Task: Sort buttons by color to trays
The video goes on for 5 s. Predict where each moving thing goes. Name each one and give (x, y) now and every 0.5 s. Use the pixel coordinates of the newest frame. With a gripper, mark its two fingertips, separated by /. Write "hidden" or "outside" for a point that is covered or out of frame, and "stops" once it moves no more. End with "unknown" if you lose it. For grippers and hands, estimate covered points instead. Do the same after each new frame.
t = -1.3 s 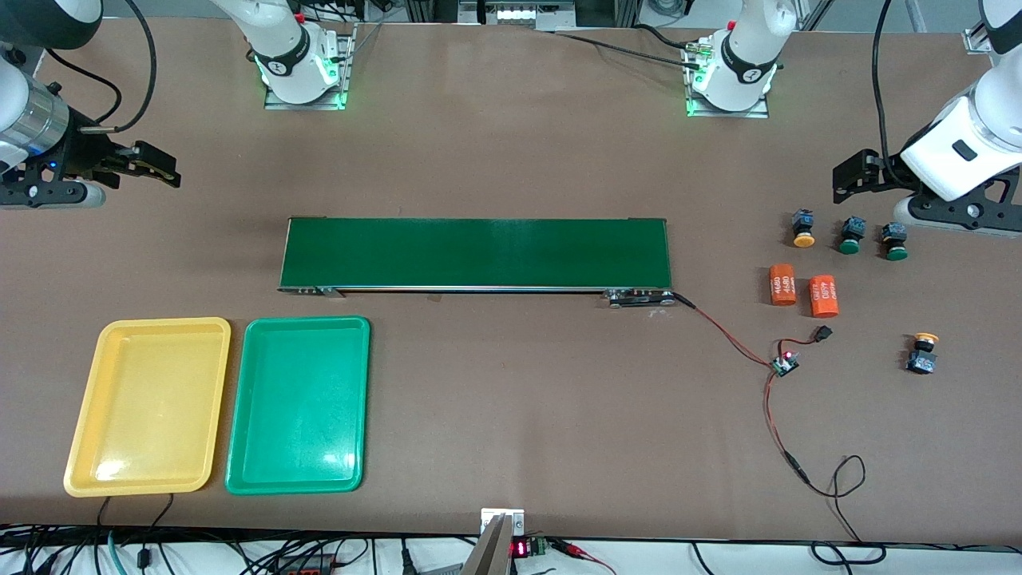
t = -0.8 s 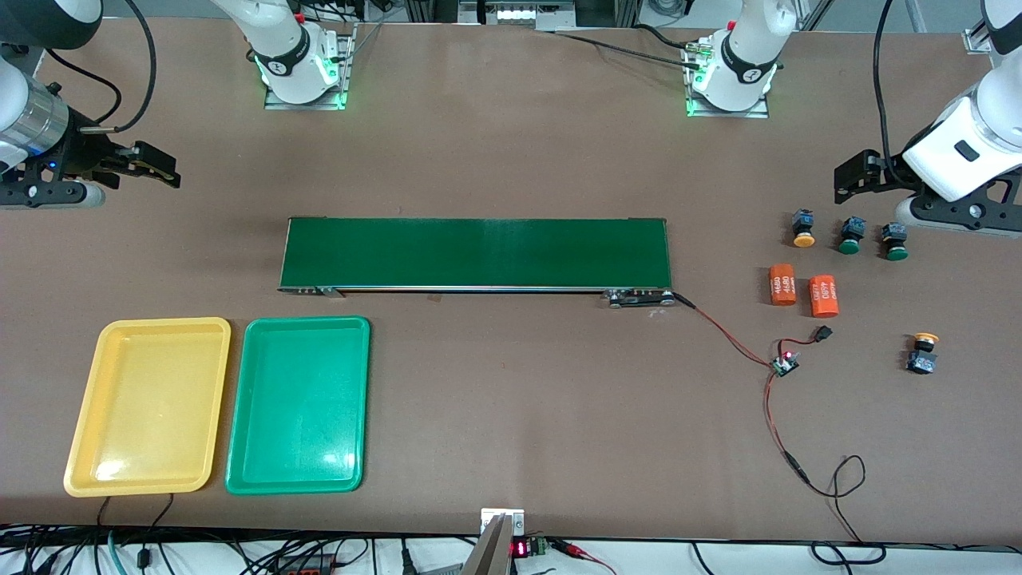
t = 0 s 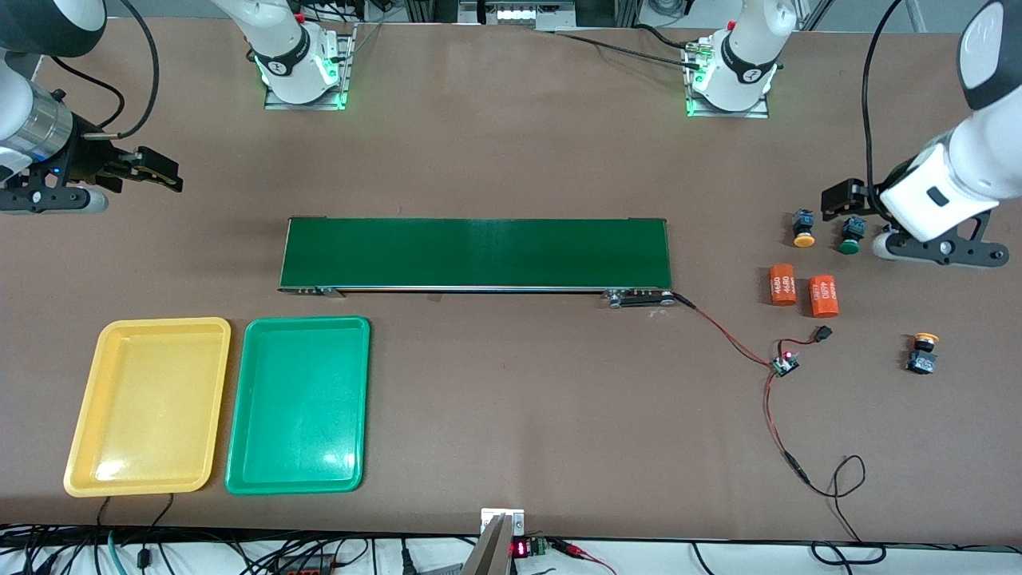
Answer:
orange cylinder: (782, 284) (782, 284) (782, 284) (782, 284) (782, 284) hidden (652, 236) (635, 241) (616, 246) (609, 246) (601, 246)
robot's left gripper: (826, 215)/(888, 222) (831, 268)/(885, 270) (780, 291)/(825, 293) (760, 286)/(801, 287) (765, 281)/(786, 282) (736, 249)/(759, 259) (651, 217)/(665, 235) (625, 224)/(630, 246) (624, 229)/(628, 259) (667, 227)/(687, 269) (739, 271)/(783, 291)
robot's right gripper: (123, 187)/(178, 187) (139, 185)/(192, 185) (170, 176)/(222, 180) (211, 180)/(264, 184) (221, 180)/(274, 185) stops

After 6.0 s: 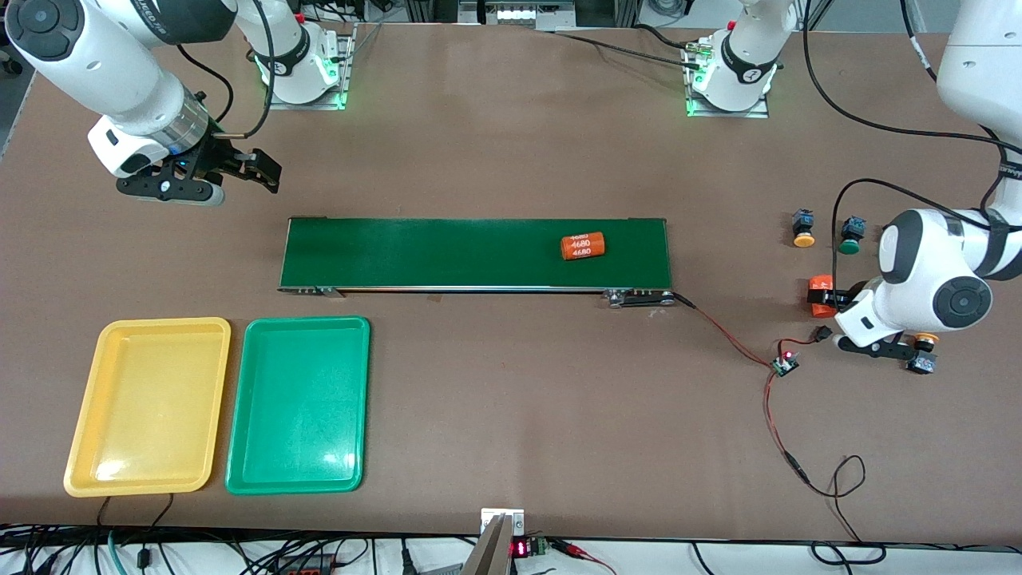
orange cylinder: (583, 246) (573, 246) (563, 246) (553, 246) (544, 246) (535, 247) (526, 248) (517, 248) (508, 248) (498, 248) (490, 248)
orange cylinder: (822, 295) (822, 292) (821, 287) hidden (629, 246) (626, 245) (620, 238) (613, 239) (607, 248) (600, 253) (590, 250)
robot's left gripper: (813, 298)/(858, 304) (807, 297)/(832, 301) (802, 287)/(826, 292) (728, 255)/(744, 273) (648, 239)/(656, 261) (634, 234)/(639, 260) (653, 226)/(669, 267) (711, 234)/(757, 262) (793, 275)/(846, 281) (873, 313)/(928, 321) (903, 342)/(955, 358)

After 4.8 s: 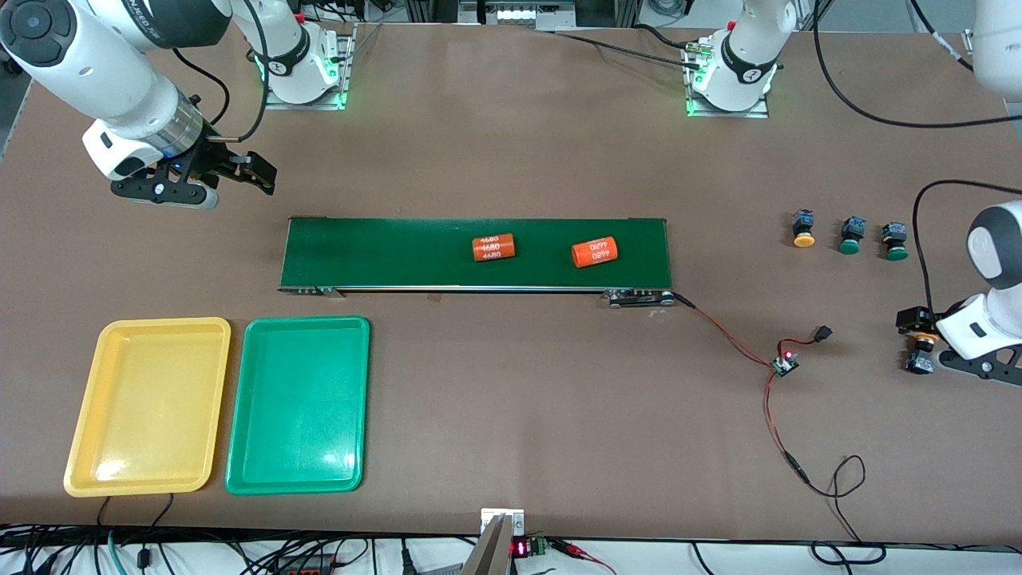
orange cylinder: (493, 248) (484, 248) (475, 248) (466, 248) (457, 248) (448, 248) (440, 248) (431, 248) (423, 248) (414, 248) (404, 248)
orange cylinder: (594, 252) (584, 246) (575, 247) (567, 248) (558, 249) (549, 249) (540, 249) (532, 249) (524, 249) (515, 249) (505, 249)
yellow push button: (923, 353) (920, 353) (916, 350) (911, 348) (907, 345) (847, 310) (739, 287) (637, 260) (602, 246) (595, 248) (586, 248)
robot's left gripper: (901, 329)/(955, 342) (902, 349)/(952, 367) (895, 347)/(943, 363) (891, 350)/(928, 362) (894, 350)/(914, 357) (839, 306)/(857, 312) (726, 290)/(745, 292) (617, 265)/(635, 265) (596, 251)/(627, 251) (652, 258)/(696, 251) (753, 258)/(796, 252)
robot's right gripper: (217, 185)/(269, 190) (218, 185)/(269, 190) (218, 184)/(269, 190) (218, 184)/(270, 190) (218, 184)/(270, 189) (218, 183)/(270, 189) (218, 183)/(269, 189) (218, 183)/(270, 189) (218, 183)/(270, 189) (222, 184)/(272, 190) (264, 182)/(313, 188)

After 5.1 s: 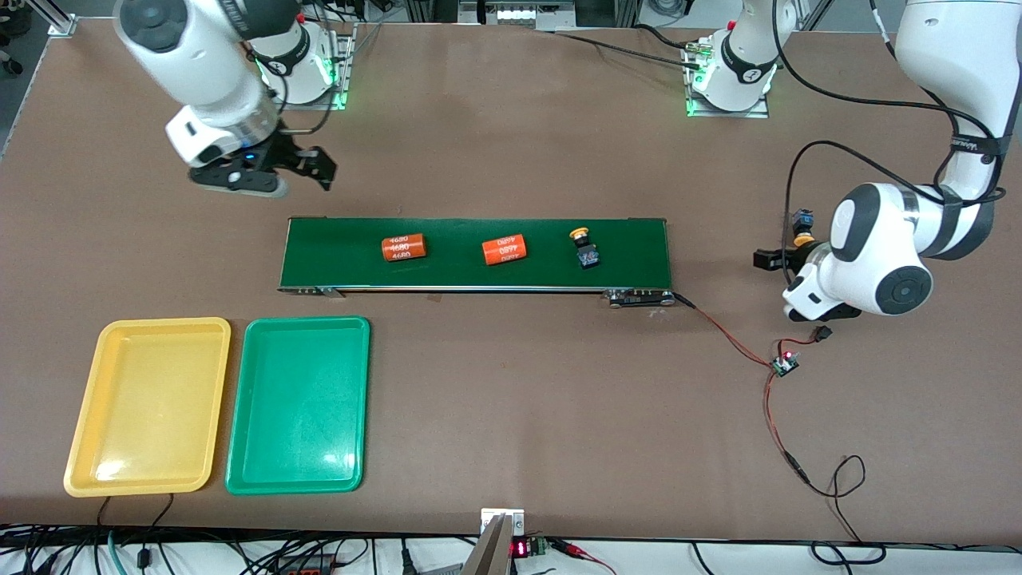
orange cylinder: (402, 248) (395, 248) (384, 248) (376, 248) (366, 248) (357, 247) (348, 246) (338, 246) (329, 246) (319, 246) (311, 246)
orange cylinder: (503, 249) (495, 249) (485, 249) (477, 249) (467, 249) (458, 249) (448, 249) (439, 249) (429, 249) (420, 249) (411, 249)
yellow push button: (584, 248) (575, 248) (567, 248) (558, 248) (548, 248) (539, 248) (530, 248) (520, 248) (511, 248) (501, 248) (493, 248)
yellow push button: (803, 228) (803, 228) (803, 228) (803, 228) (796, 229) (741, 237) (685, 245) (630, 252) (619, 251) (608, 251) (600, 251)
robot's left gripper: (760, 253)/(803, 250) (784, 229)/(826, 232) (780, 216)/(820, 220) (784, 221)/(822, 226) (791, 219)/(805, 221) (783, 232)/(797, 236) (685, 241)/(700, 243) (620, 240)/(635, 243) (627, 234)/(662, 240) (736, 244)/(781, 244) (819, 227)/(864, 234)
robot's right gripper: (278, 180)/(328, 186) (302, 179)/(351, 185) (304, 180)/(353, 187) (331, 187)/(379, 189) (346, 186)/(395, 187) (346, 187)/(394, 188) (346, 187)/(394, 188) (345, 186)/(393, 188) (346, 187)/(394, 189) (406, 184)/(452, 187) (450, 194)/(493, 196)

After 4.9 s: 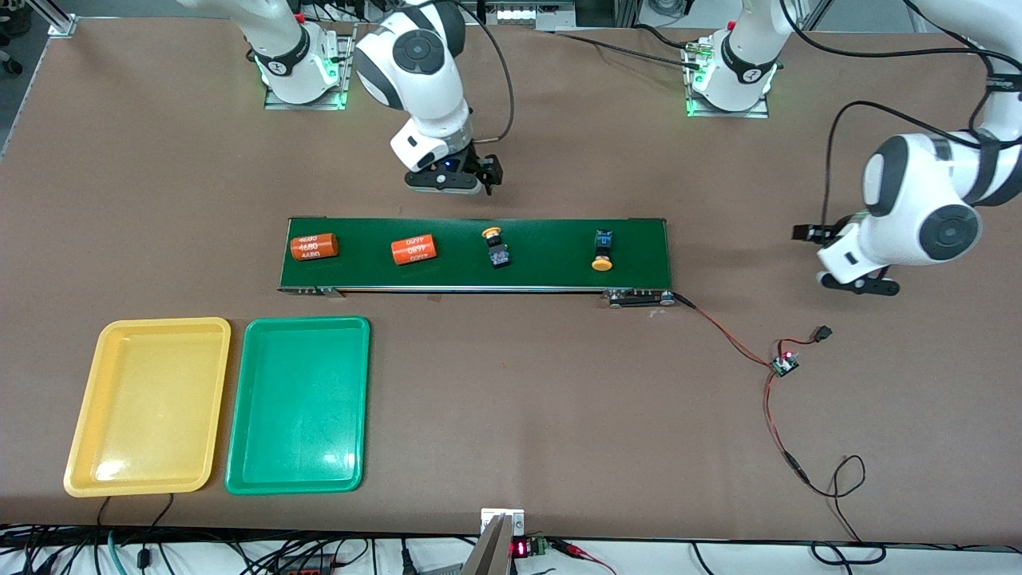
orange cylinder: (313, 246) (305, 246) (297, 246) (288, 245) (270, 248) (243, 269) hidden (235, 276) (235, 270) stops
orange cylinder: (414, 249) (404, 249) (396, 249) (387, 249) (378, 249) (370, 249) (361, 249) (352, 249) (343, 249) (333, 248) (324, 248)
yellow push button: (495, 248) (487, 248) (479, 248) (471, 248) (464, 248) (436, 265) (323, 289) (198, 310) (162, 338) (169, 363) (176, 367)
yellow push button: (602, 251) (592, 251) (584, 251) (575, 251) (567, 251) (558, 251) (549, 251) (540, 251) (532, 251) (522, 251) (513, 251)
green push button: hidden (851, 235) (851, 235) (850, 235) (825, 250) hidden hidden (628, 254) (621, 254) (611, 254) (602, 254)
robot's left gripper: (800, 235)/(846, 240) (839, 224)/(880, 234) (832, 221)/(870, 234) (838, 222)/(854, 227) (818, 232)/(835, 239) (710, 251)/(729, 256) (629, 239)/(646, 244) (628, 237)/(669, 247) (752, 241)/(799, 244) (848, 236)/(892, 238) (877, 228)/(919, 236)
robot's right gripper: (446, 189)/(489, 192) (448, 212)/(492, 214) (458, 232)/(501, 233) (453, 239)/(492, 241) (456, 245)/(481, 246) (436, 263)/(455, 264) (320, 289)/(341, 293) (178, 305)/(199, 310) (157, 337)/(177, 340) (159, 360)/(179, 363) (148, 354)/(191, 360)

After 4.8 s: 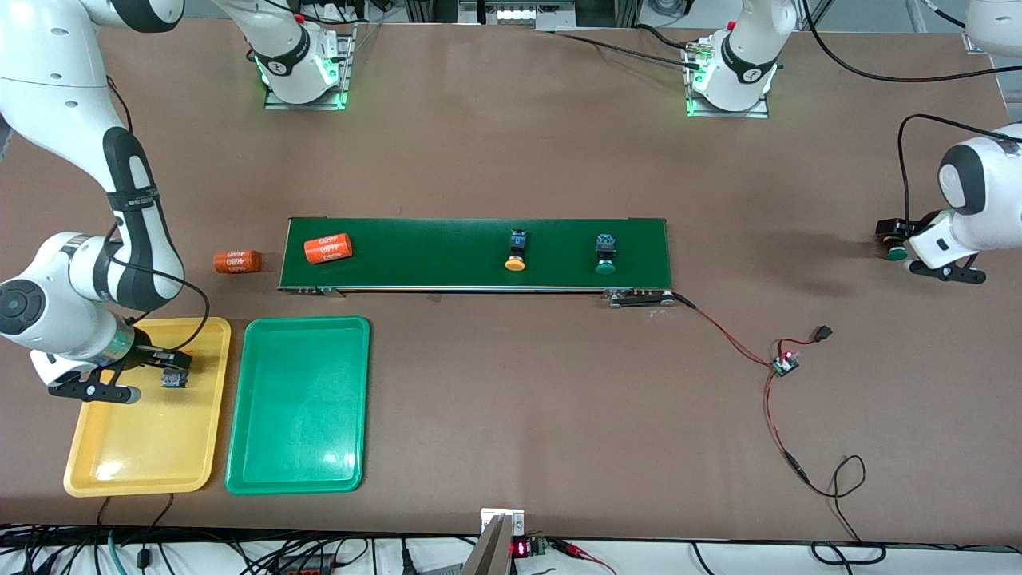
orange cylinder: (327, 248) (319, 248) (310, 248) (302, 248) (293, 248) (282, 257) (267, 276) (257, 295) (263, 305) stops
yellow push button: (516, 251) (507, 251) (499, 251) (490, 251) (481, 251) (472, 251) (463, 251) (454, 251) (445, 251) (439, 251) hidden
green push button: (605, 254) (597, 254) (588, 254) (579, 254) (570, 254) (562, 254) (553, 254) (545, 254) (535, 254) (526, 254) (516, 254)
green push button: (894, 241) (894, 241) (894, 241) (886, 246) (832, 260) (770, 270) hidden hidden (620, 255) (612, 256) (602, 256)
robot's left gripper: (879, 233)/(924, 240) (870, 228)/(912, 236) (873, 227)/(896, 232) (877, 223)/(895, 228) (818, 240)/(836, 245) (709, 240)/(726, 246) (624, 230)/(643, 235) (618, 237)/(636, 241) (637, 224)/(682, 233) (753, 222)/(808, 229) (835, 180)/(896, 188)
robot's right gripper: (147, 361)/(185, 366) (142, 335)/(190, 341) (148, 282)/(200, 284) (181, 253)/(229, 254) (282, 230)/(326, 238) (348, 223)/(392, 228) (392, 230)/(437, 233) (400, 241)/(445, 244) (407, 251)/(450, 254) (411, 251)/(452, 255) (426, 251)/(445, 253)

